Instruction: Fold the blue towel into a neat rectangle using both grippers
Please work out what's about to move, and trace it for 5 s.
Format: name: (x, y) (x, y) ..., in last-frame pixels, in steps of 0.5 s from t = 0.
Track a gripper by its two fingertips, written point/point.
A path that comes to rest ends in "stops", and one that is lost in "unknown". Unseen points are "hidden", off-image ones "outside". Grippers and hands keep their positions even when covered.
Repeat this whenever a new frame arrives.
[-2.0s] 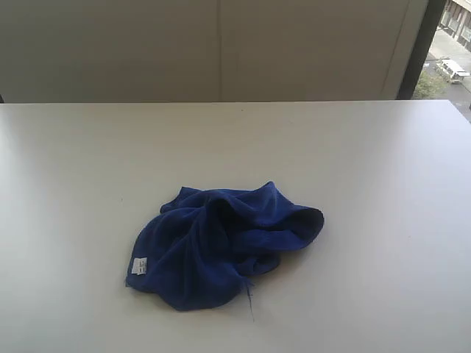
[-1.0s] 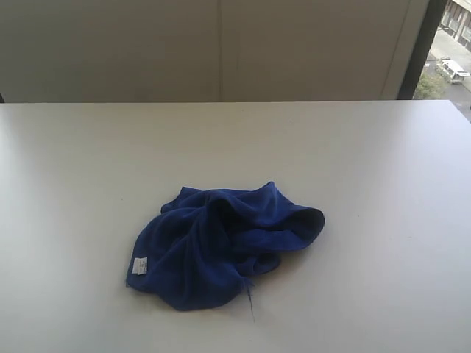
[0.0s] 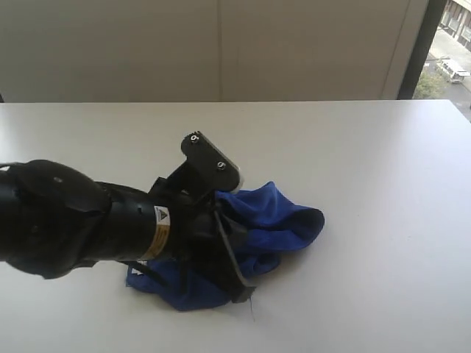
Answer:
blue towel: (219, 244) (219, 244) (219, 244) (219, 244) (219, 244) (221, 227) (137, 193) (126, 192) stops
robot's left gripper: (243, 235)/(245, 237) (84, 199)/(85, 202) (238, 287)/(252, 312) (237, 274)/(262, 317) (230, 282)/(231, 286) (189, 153)/(191, 157) (39, 47)/(42, 53) (13, 48)/(16, 53) (12, 48)/(16, 54) (12, 49)/(16, 55) (16, 54)/(20, 60)
robot's right gripper: outside outside outside outside outside outside outside outside outside outside (351, 208)/(367, 202)

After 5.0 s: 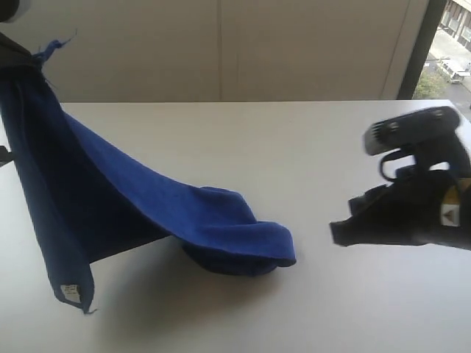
blue towel: (124, 193) (129, 199) (124, 190) (138, 186) (180, 181) (225, 202) (211, 238) (210, 243) (224, 248) (219, 246) (213, 248)
robot's left gripper: (16, 54)/(20, 60) (22, 64)/(26, 69) (10, 48)/(14, 53) outside outside outside outside outside outside/(25, 152) (121, 156)/(173, 190) (169, 221)/(171, 222)
robot's right gripper: (351, 208)/(367, 202) (273, 280)/(302, 249) (257, 269)/(278, 244) (293, 241)/(294, 240) (404, 139)/(404, 138) outside (382, 153)/(383, 152) (306, 162)/(323, 133) (315, 132)/(342, 98) (314, 162)/(349, 124) (315, 170)/(351, 133)

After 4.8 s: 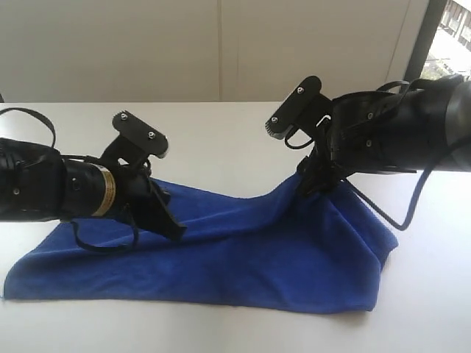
blue towel: (219, 247) (206, 248) (191, 252) (175, 263) (168, 267) (166, 268) (166, 268) (166, 268) (169, 267) (178, 263) (185, 260)
robot's left gripper: (168, 199)/(171, 200) (155, 243)/(157, 244) (100, 258)/(102, 259) (64, 280)/(66, 282) (52, 285)/(54, 287) stops
robot's right gripper: (317, 169)/(353, 131) (315, 173)/(351, 137) (325, 194)/(359, 155) (344, 215)/(377, 180) (317, 232)/(343, 213) (314, 232)/(337, 216) (309, 241)/(332, 226) (314, 234)/(328, 225) (323, 217)/(323, 217) (338, 147)/(339, 146) (325, 149)/(349, 125)

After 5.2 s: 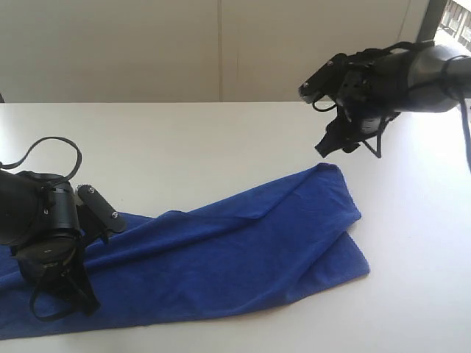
blue towel: (185, 260) (185, 260) (185, 260) (184, 257) (182, 254) (180, 251) (200, 263) (224, 275) stops
robot's left gripper: (54, 286)/(56, 288) (54, 286)/(56, 288) (59, 273)/(61, 275) (26, 202)/(29, 203) (31, 216)/(33, 217) (7, 208)/(10, 209) (1, 172)/(4, 173) (27, 161)/(30, 162) (46, 223)/(49, 224) (21, 241)/(24, 241) (21, 236)/(24, 237)
robot's right gripper: (344, 139)/(372, 117) (359, 249)/(359, 249) (371, 280)/(371, 280) (381, 291)/(381, 291) (381, 295)/(382, 295) (382, 298)/(383, 297) outside (433, 234)/(433, 234) (408, 194)/(408, 194) (393, 205)/(393, 205) (393, 195)/(393, 195)

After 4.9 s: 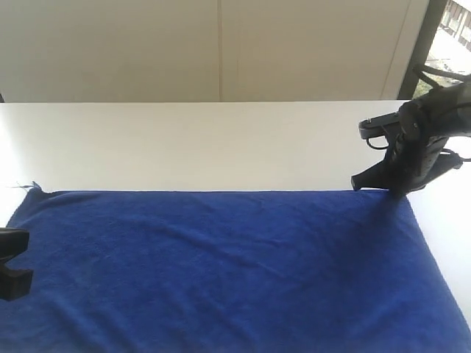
blue towel: (227, 273) (227, 272) (227, 272) (227, 272) (227, 272) (227, 272) (253, 273) (261, 273) (208, 270) (180, 270) (166, 271)
robot's left gripper: (21, 237)/(24, 237) (21, 236)/(24, 237) (21, 236)/(24, 237) outside outside stops
robot's right gripper: (392, 196)/(393, 196) (402, 192)/(402, 192) (411, 159)/(427, 156) (415, 233)/(442, 229) (418, 261)/(445, 260) (424, 263)/(432, 263) outside (448, 213)/(449, 212) (307, 170)/(308, 170) (183, 172)/(184, 172) (113, 169)/(114, 168)

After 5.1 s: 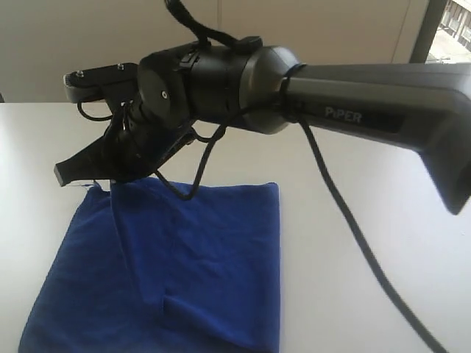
blue towel: (164, 271) (164, 272) (164, 273) (183, 273) (212, 272) (212, 271) (212, 271) (208, 271) stops
robot's left gripper: outside outside outside (72, 208)/(75, 209) (94, 216)/(96, 216) (119, 195)/(120, 195) (120, 192)/(121, 192) stops
robot's right gripper: (111, 176)/(114, 175) (106, 149)/(147, 128) (261, 197)/(261, 197) (287, 242)/(287, 242) (290, 207)/(291, 207) (202, 224)/(223, 212) (199, 226)/(216, 218) (204, 216)/(205, 216) (197, 217)/(210, 210) (194, 219)/(209, 212) (201, 218)/(202, 217)

